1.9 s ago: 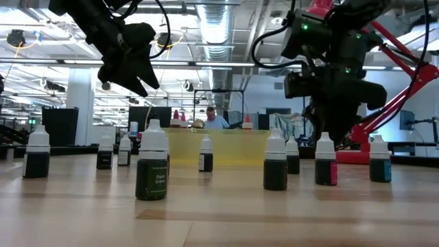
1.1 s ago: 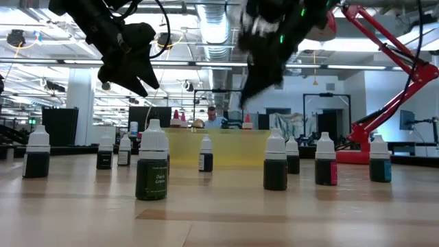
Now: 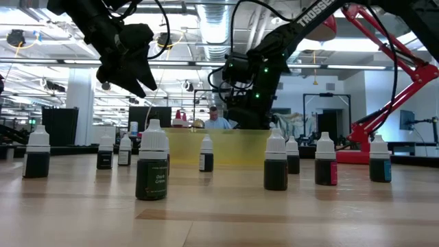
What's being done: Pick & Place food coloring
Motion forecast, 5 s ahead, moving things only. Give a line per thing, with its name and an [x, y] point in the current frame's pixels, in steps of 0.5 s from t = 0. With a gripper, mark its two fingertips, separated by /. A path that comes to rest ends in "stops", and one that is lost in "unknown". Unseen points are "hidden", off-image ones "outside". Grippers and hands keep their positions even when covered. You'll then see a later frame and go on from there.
robot's right gripper: [245, 149]/[247, 148] [244, 150]/[248, 149] [256, 126]/[262, 125] [293, 65]/[296, 69] [389, 56]/[391, 64] outside outside outside outside outside outside

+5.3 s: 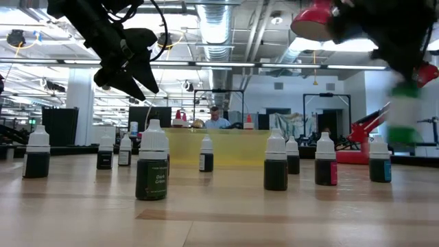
large green food coloring bottle: [405, 104] [276, 84] [250, 101] [236, 118] [230, 129] [230, 132] [231, 134] [230, 135] stops
robot's left gripper: [146, 100]/[158, 93] [146, 100]/[158, 93] [146, 100]/[158, 93] [141, 103]/[153, 97] [139, 104]/[150, 98] stops
robot's right gripper: [404, 86]/[402, 91] [283, 71]/[286, 76] [256, 88]/[259, 91] [236, 103]/[238, 104] [234, 124]/[235, 123] [236, 127]/[236, 126] [235, 127]/[235, 126] [236, 128]/[235, 126] [232, 128]/[230, 124] [245, 97]/[246, 95] [260, 6]/[262, 13]

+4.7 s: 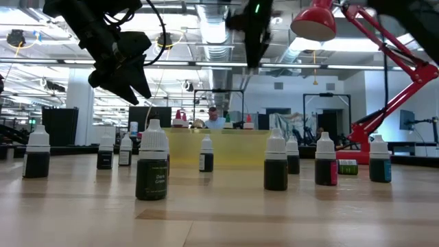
large black food coloring bottle: hidden hidden hidden hidden hidden hidden hidden hidden [366, 98] [281, 87] [263, 118]
blue-label dropper bottle: [380, 160] [380, 160] [380, 160] [380, 160] [380, 160] [380, 160] [380, 160] [380, 160] [358, 166] [338, 169] [334, 169]
robot's right gripper: [252, 68]/[254, 68] outside outside outside outside outside outside outside [420, 76]/[412, 85] [283, 66]/[282, 72] [266, 107]/[268, 108]

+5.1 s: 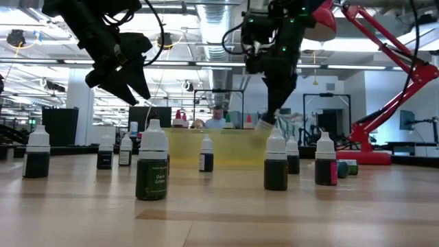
large black food coloring bottle: [264, 127] [264, 134] [262, 134] [259, 134] stops
small dark dropper bottle: [292, 156] [292, 156] [292, 156] [292, 156] [292, 156] [292, 156] [292, 156] [292, 156] [293, 156] [295, 156] [294, 143]
robot's right gripper: [270, 113]/[272, 114] [267, 125]/[267, 125] [268, 125]/[269, 125] [262, 116]/[263, 117] [294, 80]/[294, 84] [295, 67]/[293, 75] [299, 119]/[292, 123] [290, 138]/[281, 140] [291, 147]/[283, 148] [289, 147]/[287, 148] [289, 134]/[287, 135]

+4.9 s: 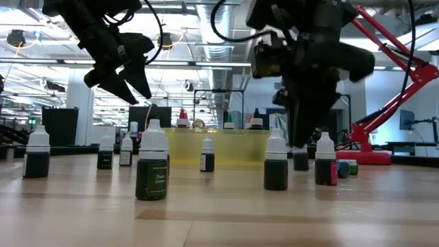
small dark dropper bottle: [300, 153] [271, 104] [262, 116] [262, 140] [262, 145] hidden hidden hidden hidden hidden hidden
robot's left gripper: [137, 104]/[151, 98] [137, 104]/[151, 98] [137, 104]/[150, 98] [136, 104]/[150, 99] [136, 104]/[150, 99] [136, 105]/[150, 99] [136, 105]/[150, 99] [136, 105]/[150, 99] [136, 105]/[143, 91] [12, 106]/[25, 84] outside/[9, 86]
robot's right gripper: [294, 144]/[292, 145] [261, 76]/[260, 77] [262, 114]/[262, 114] [263, 135]/[263, 134] [258, 135]/[258, 135] [259, 141]/[259, 140] [257, 140]/[258, 140] [260, 135]/[262, 134] [270, 85]/[271, 87] [296, 26]/[296, 32] [315, 50]/[314, 52]

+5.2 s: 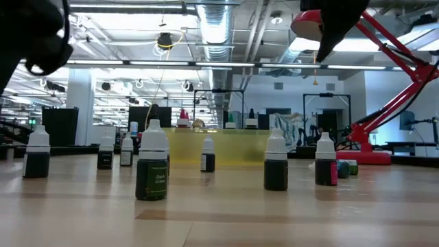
small white-capped dropper bottle: hidden hidden hidden hidden [54, 117] [148, 103] [176, 132] [181, 143] hidden hidden hidden
robot's left gripper: outside outside outside outside [54, 92]/[57, 90] [149, 100]/[152, 99] [178, 126]/[180, 127] [173, 140]/[174, 141] stops

